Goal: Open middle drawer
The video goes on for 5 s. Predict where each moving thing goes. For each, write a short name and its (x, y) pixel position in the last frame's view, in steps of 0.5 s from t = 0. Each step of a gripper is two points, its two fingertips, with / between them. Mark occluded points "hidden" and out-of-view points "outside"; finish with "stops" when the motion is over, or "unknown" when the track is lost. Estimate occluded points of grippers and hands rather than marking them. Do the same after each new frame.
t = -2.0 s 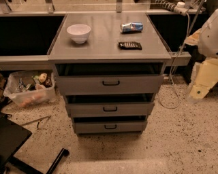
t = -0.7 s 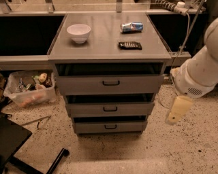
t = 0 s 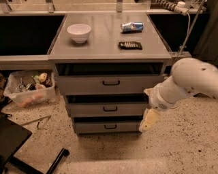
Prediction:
robot gripper: (144, 91)/(141, 131) (145, 94)/(142, 134) (146, 96)/(143, 136) (144, 99)/(138, 137) (137, 101)/(132, 137) (129, 101)/(125, 135) (126, 101)/(123, 135) (126, 104)/(120, 136) (125, 103)/(117, 133) (124, 100)/(115, 129) (123, 99)/(114, 127)

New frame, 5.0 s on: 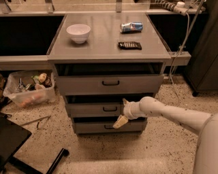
robot gripper: (123, 99)/(114, 127) (124, 100)/(115, 128) (124, 100)/(114, 127) (122, 99)/(114, 127) (120, 99)/(113, 126) (120, 102)/(115, 128) (122, 107)/(118, 133) (121, 106)/(116, 132) (119, 103)/(114, 132) (119, 102)/(113, 130) (122, 100)/(115, 127)

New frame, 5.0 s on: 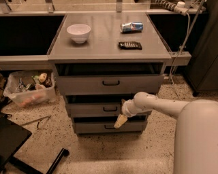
grey drawer with black handle: (110, 105) (110, 105) (110, 105) (110, 106) (110, 106) (110, 107) (110, 107) (110, 109) (110, 111) stops
robot gripper: (122, 100)/(115, 127) (122, 99)/(115, 126) (123, 99)/(115, 126) (123, 99)/(116, 126) (123, 100)/(116, 126) (124, 101)/(116, 127) (123, 101)/(116, 127) (123, 104)/(117, 131) (123, 112)/(119, 139) (122, 111)/(118, 138) (116, 108)/(114, 136)

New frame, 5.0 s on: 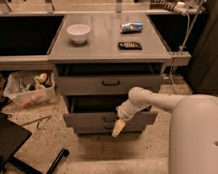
grey drawer with black handle: (110, 111) (110, 111) (110, 112) (111, 114) (111, 114) (111, 116) (111, 118) (111, 118) (111, 120) (111, 122) (111, 122)
robot gripper: (116, 108)/(114, 136) (115, 109)/(113, 137) (116, 111)/(114, 139) (117, 115)/(116, 142) (117, 115)/(115, 142) (118, 119)/(117, 146) (119, 123)/(119, 152) (119, 123)/(119, 152) (121, 126)/(120, 158) (123, 133)/(122, 166) (123, 130)/(122, 163)

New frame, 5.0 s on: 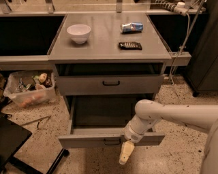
grey drawer with black handle: (111, 122) (111, 122) (111, 122) (111, 123) (112, 124) (112, 125) (112, 126) (112, 128) (112, 130) stops
robot gripper: (123, 130)/(122, 163) (118, 125)/(119, 158) (119, 127)/(119, 159) (121, 132)/(121, 163) (122, 134)/(123, 166) (123, 136)/(124, 168) (123, 137)/(124, 170) (126, 142)/(128, 173) (127, 145)/(129, 173) (122, 144)/(124, 173) (121, 146)/(124, 173)

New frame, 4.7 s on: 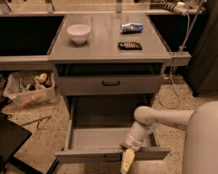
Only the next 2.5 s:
grey drawer with black handle: (112, 130) (112, 132) (113, 134) (113, 135) (113, 135) (113, 137)
robot gripper: (120, 144)/(123, 173) (121, 147)/(125, 173) (123, 150)/(126, 173) (122, 151)/(126, 173) (122, 153)/(126, 173) (125, 157)/(131, 173)

